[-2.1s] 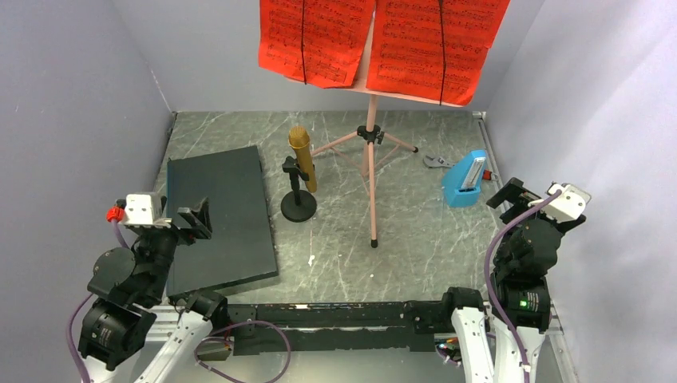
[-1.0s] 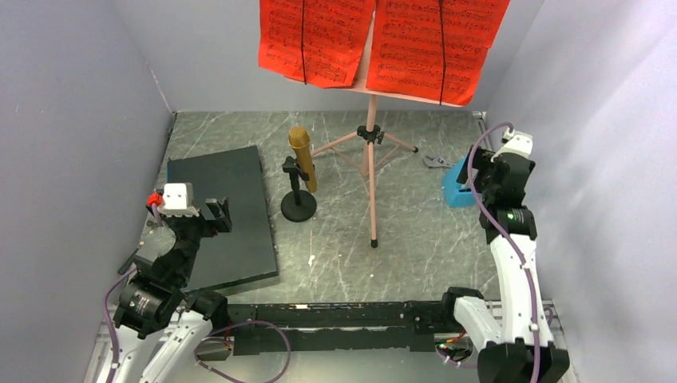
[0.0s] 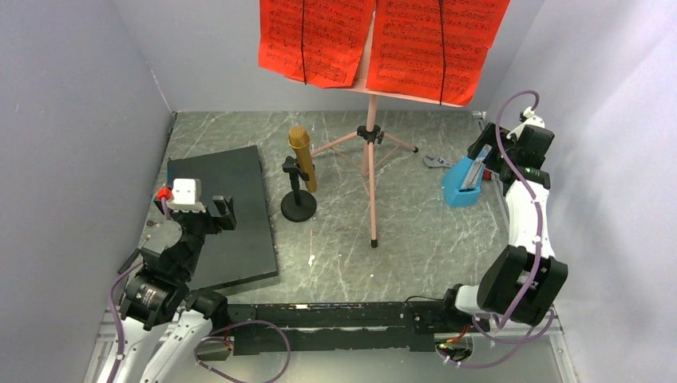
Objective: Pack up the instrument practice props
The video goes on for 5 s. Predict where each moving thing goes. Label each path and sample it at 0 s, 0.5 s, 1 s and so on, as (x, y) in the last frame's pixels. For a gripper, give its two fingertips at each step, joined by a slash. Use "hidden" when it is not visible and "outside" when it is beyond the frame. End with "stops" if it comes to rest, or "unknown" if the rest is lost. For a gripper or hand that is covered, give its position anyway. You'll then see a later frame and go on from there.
blue metronome: (463, 181) (463, 181) (463, 181) (445, 197) (427, 213) (409, 230) (369, 237) (328, 245) (312, 243) stops
robot's left gripper: (196, 194)/(231, 195) (195, 195)/(231, 196) (196, 194)/(232, 196) (199, 194)/(234, 196) (206, 193)/(240, 198) (220, 192)/(252, 199) (234, 189)/(264, 198) (247, 200)/(273, 210) (257, 209)/(280, 218) (271, 212)/(292, 218) (281, 213)/(301, 218)
robot's right gripper: (471, 149)/(498, 162) (465, 156)/(486, 163) (465, 158)/(483, 162) (469, 161)/(486, 165) (444, 171)/(461, 173) (419, 205)/(436, 203) (380, 223)/(394, 215) (318, 231)/(329, 218) (300, 225)/(315, 209) (310, 215)/(333, 193) (329, 228)/(338, 219)

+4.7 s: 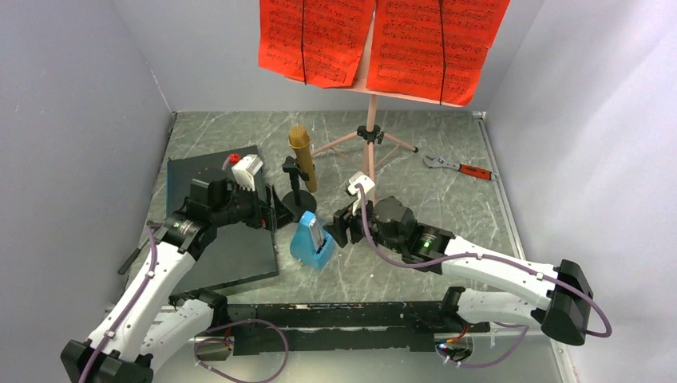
robot's left gripper: (276, 211)/(297, 216) (284, 211)/(304, 216) (292, 213)/(312, 217) (296, 211)/(315, 217) (299, 212)/(317, 218) (303, 212)/(321, 218) (305, 212)/(323, 218) (299, 216)/(319, 223) (282, 223)/(304, 232) (273, 218)/(297, 228) (257, 213)/(284, 223)
robot's right gripper: (324, 225)/(340, 211) (324, 227)/(330, 221) (319, 226)/(323, 222) (319, 225)/(321, 223) (318, 224)/(319, 224) (317, 225)/(317, 225) (316, 225)/(316, 225) (315, 229)/(315, 229) (315, 230)/(315, 230) (322, 232)/(335, 218) (359, 211)/(390, 203)

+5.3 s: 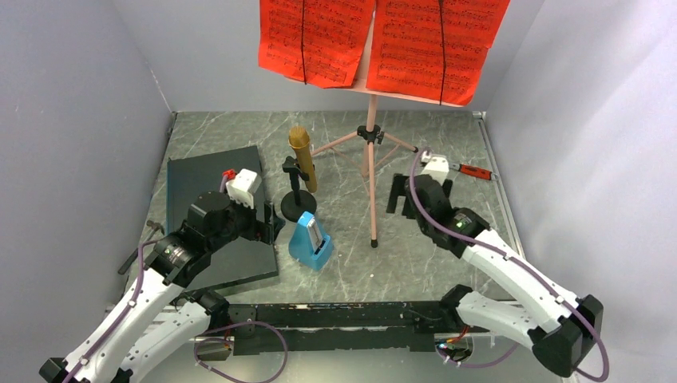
clear plastic metronome cover: hidden (435, 205) (435, 205) (435, 205) (435, 205) (430, 216) (410, 222) (384, 235) (359, 232) (349, 234) (335, 239)
robot's left gripper: (257, 210)/(284, 221) (254, 208)/(281, 218) (251, 205)/(279, 214) (250, 202)/(278, 210) (252, 202)/(279, 210) (254, 201)/(280, 210) (258, 201)/(283, 210) (259, 201)/(284, 212) (249, 208)/(276, 216) (234, 216)/(264, 220) (236, 217)/(265, 221)
robot's right gripper: (393, 196)/(426, 200) (423, 197)/(452, 209) (426, 187)/(452, 198) (423, 195)/(444, 201) (426, 196)/(439, 200) (423, 207)/(437, 211) (402, 202)/(417, 202) (378, 212)/(392, 208) (351, 211)/(361, 200) (345, 222)/(352, 206) (325, 235)/(330, 218)

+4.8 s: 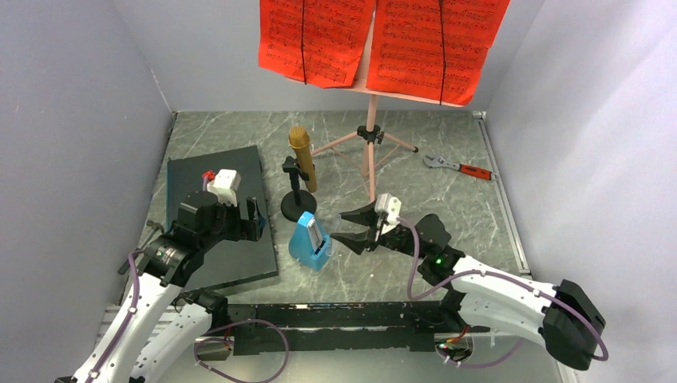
clear plastic metronome cover: (337, 239) (328, 238) (321, 237) stops
robot's left gripper: (235, 216)/(265, 220) (239, 218)/(268, 222) (243, 218)/(271, 223) (244, 218)/(272, 223) (244, 218)/(272, 223) (244, 218)/(272, 223) (244, 218)/(272, 223) (244, 218)/(272, 223) (244, 218)/(272, 224) (245, 219)/(273, 224) (258, 215)/(284, 220)
robot's right gripper: (331, 232)/(337, 215) (318, 234)/(324, 218) (313, 236)/(320, 221) (312, 234)/(320, 219) (310, 235)/(318, 220) (312, 239)/(319, 224) (315, 235)/(324, 221) (315, 237)/(323, 222) stops

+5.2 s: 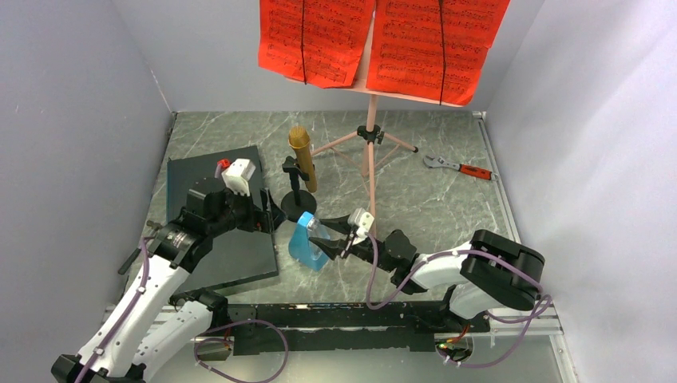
robot's left gripper: (261, 210)/(286, 215) (278, 207)/(302, 214) (290, 211)/(314, 220) (292, 216)/(315, 225) (296, 216)/(311, 223) (300, 218)/(314, 226) (299, 218)/(314, 226) (281, 199)/(310, 209) (246, 198)/(277, 202) (233, 208)/(264, 211) (230, 207)/(261, 210)
robot's right gripper: (309, 237)/(317, 222) (309, 236)/(317, 222) (303, 234)/(311, 220) (302, 234)/(310, 220) (303, 234)/(311, 220) (309, 241)/(319, 225) (319, 253)/(330, 235) (319, 250)/(334, 226) (304, 237)/(321, 210) (293, 236)/(308, 212) (299, 241)/(307, 224)

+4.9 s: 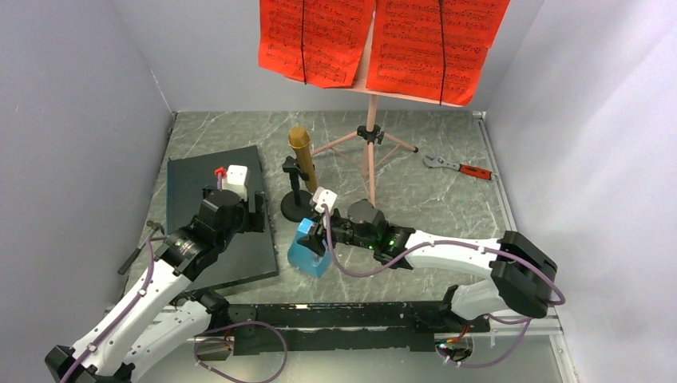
blue metronome: (309, 250) (334, 247) (372, 215) (421, 192) (453, 193) (484, 195) (491, 195) stops
clear plastic metronome cover: (317, 244) (345, 241) (385, 212) (432, 188) (463, 188) (493, 187) hidden hidden hidden hidden (500, 187)
robot's left gripper: (230, 207)/(262, 210) (230, 207)/(262, 211) (235, 206)/(266, 211) (237, 206)/(268, 212) (237, 205)/(268, 210) (236, 204)/(267, 209) (235, 203)/(266, 209) (238, 204)/(269, 210) (248, 202)/(277, 210) (256, 194)/(285, 202) (255, 193)/(284, 200)
robot's right gripper: (297, 239)/(306, 222) (320, 235)/(329, 217) (378, 192)/(394, 182) (413, 164)/(432, 158) (462, 162)/(482, 164) (498, 169)/(515, 177) (503, 168)/(520, 176) (501, 161)/(525, 172) (483, 153)/(514, 168) (424, 179)/(451, 177) (356, 202)/(376, 183)

